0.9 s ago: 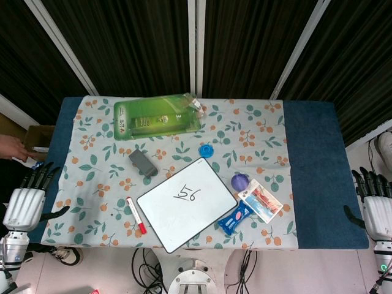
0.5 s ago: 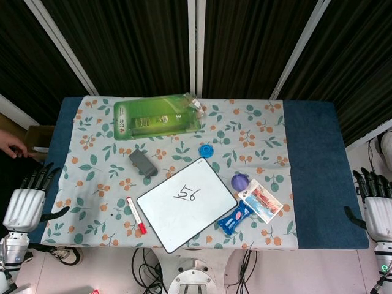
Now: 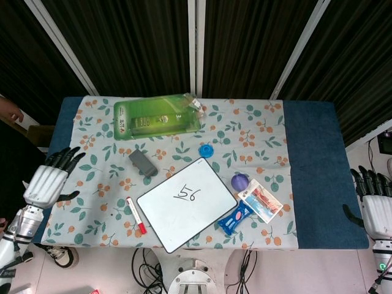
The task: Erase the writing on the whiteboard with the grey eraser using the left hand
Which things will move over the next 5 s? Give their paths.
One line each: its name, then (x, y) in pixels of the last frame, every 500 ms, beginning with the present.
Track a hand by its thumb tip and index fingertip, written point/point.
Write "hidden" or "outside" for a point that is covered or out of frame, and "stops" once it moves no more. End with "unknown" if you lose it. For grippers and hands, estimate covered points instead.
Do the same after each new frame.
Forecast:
grey eraser: (143, 163) (143, 163) (143, 163) (143, 163) (143, 164) (142, 164) (143, 163) (151, 170) (167, 194) (176, 204) (179, 199)
left robot hand: (79, 192)/(85, 154) (112, 173)/(132, 143) (131, 174)/(150, 152) (137, 174)/(154, 157) (137, 173)/(151, 159) (137, 173)/(150, 160) (139, 172)/(151, 158) (147, 179)/(159, 164) (163, 202)/(177, 188) (172, 211)/(187, 198) (176, 207)/(190, 194)
right robot hand: (344, 205)/(352, 170) (351, 206)/(361, 170) (351, 206)/(361, 171) (352, 206)/(362, 171) (353, 206)/(363, 171) (353, 205)/(363, 171) (353, 205)/(362, 171) (352, 205)/(361, 170) (354, 204)/(364, 170) (356, 205)/(369, 171) (356, 206)/(367, 171)
human hand: (13, 121)/(21, 121) (25, 161)/(36, 160) (18, 170)/(30, 169) (22, 151)/(31, 149) (14, 141)/(22, 141) (3, 148)/(10, 148) outside outside outside outside outside

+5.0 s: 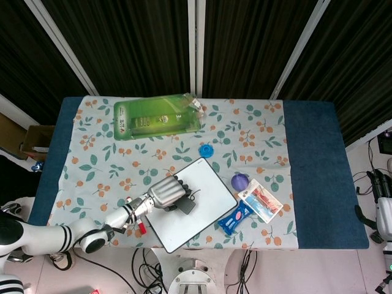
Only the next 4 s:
grey eraser: (179, 199) (184, 192) (188, 182) (190, 178) (196, 187) (192, 194) (178, 203) (147, 172) (127, 166)
left robot hand: (176, 207)/(190, 194) (181, 199)/(194, 186) (185, 189)/(197, 175) (188, 185)/(198, 171) (194, 195)/(205, 181) (189, 202)/(201, 187) (175, 211)/(189, 197) (146, 181)/(154, 165) (127, 175)/(133, 159)
human hand: outside outside outside outside outside outside outside (1, 159)/(4, 154) (1, 151)/(4, 147)

